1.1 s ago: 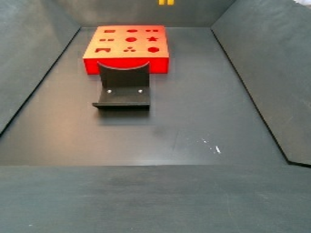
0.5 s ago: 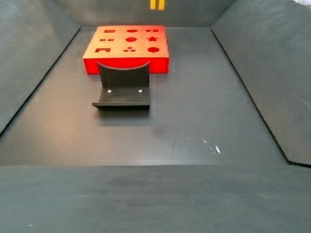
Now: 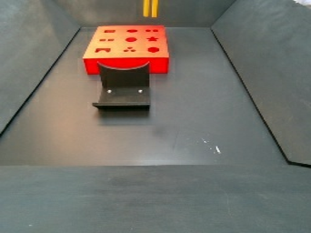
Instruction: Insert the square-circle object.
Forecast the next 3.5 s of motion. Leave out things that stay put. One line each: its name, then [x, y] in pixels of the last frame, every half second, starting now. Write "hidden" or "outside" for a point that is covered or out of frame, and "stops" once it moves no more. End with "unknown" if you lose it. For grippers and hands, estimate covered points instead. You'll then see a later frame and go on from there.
yellow square-circle peg: [151, 8] [147, 10] [149, 12] [152, 13] [154, 14] [153, 15] [152, 15] [155, 15]

